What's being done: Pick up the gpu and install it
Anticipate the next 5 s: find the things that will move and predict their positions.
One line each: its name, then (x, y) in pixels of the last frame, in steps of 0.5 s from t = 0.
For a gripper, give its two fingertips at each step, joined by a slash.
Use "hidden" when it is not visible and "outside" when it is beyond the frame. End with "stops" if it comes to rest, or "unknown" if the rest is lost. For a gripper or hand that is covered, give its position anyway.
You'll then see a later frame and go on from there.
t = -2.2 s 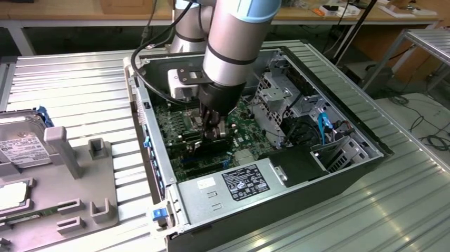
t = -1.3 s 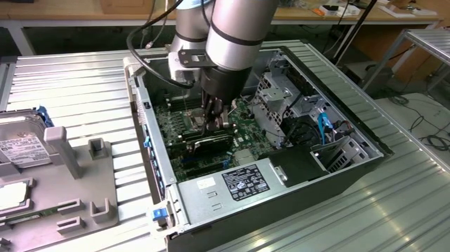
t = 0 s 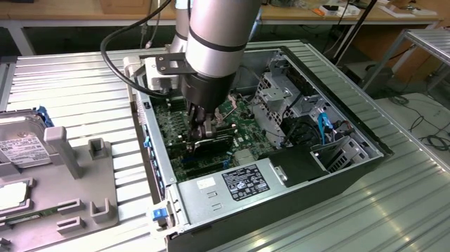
gripper: (192, 137)/(192, 137) (190, 134)/(190, 134) (190, 127)/(190, 128) (189, 129)/(190, 130) (183, 131)/(183, 131) (182, 135)/(182, 135) (178, 137)/(178, 137) (171, 138)/(171, 138) stops

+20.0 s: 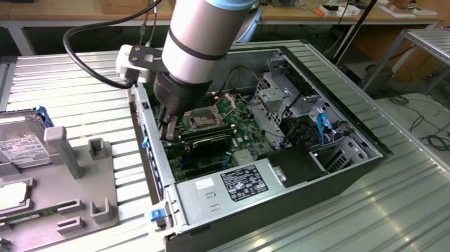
gripper: (162, 139)/(162, 139) (162, 138)/(162, 138) (163, 132)/(163, 132) (166, 129)/(166, 129) (168, 131)/(168, 131) (183, 124)/(183, 124) (188, 119)/(188, 119) (189, 117)/(189, 118) (197, 123)/(197, 123) (202, 128)/(202, 128) (209, 127)/(209, 127)

